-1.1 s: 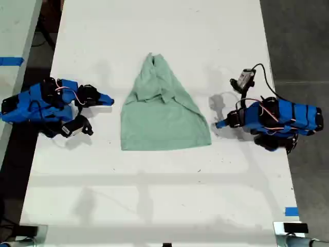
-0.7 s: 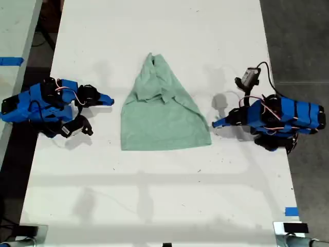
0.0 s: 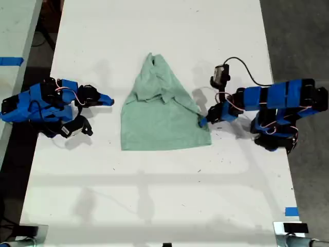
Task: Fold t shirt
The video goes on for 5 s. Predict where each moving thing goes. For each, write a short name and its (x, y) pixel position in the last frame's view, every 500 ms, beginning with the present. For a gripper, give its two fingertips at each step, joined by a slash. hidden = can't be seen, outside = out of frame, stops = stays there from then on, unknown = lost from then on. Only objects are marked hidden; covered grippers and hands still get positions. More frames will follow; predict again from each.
light green t-shirt: (160, 113) (161, 113) (158, 112) (153, 109) stops
robot's left gripper: (113, 105)/(113, 105) (113, 105)/(113, 105) (113, 105)/(113, 105) (113, 105)/(113, 105) (113, 105)/(113, 105) (114, 111)/(117, 109) (113, 120)/(116, 118) (113, 120)/(116, 118) (113, 120)/(116, 118) (114, 112)/(114, 112) (114, 107)/(114, 107)
robot's right gripper: (209, 121)/(217, 121) (200, 119)/(201, 119) (186, 109)/(187, 109) (166, 117)/(177, 113) (200, 108)/(205, 108) (217, 127)/(217, 127) stops

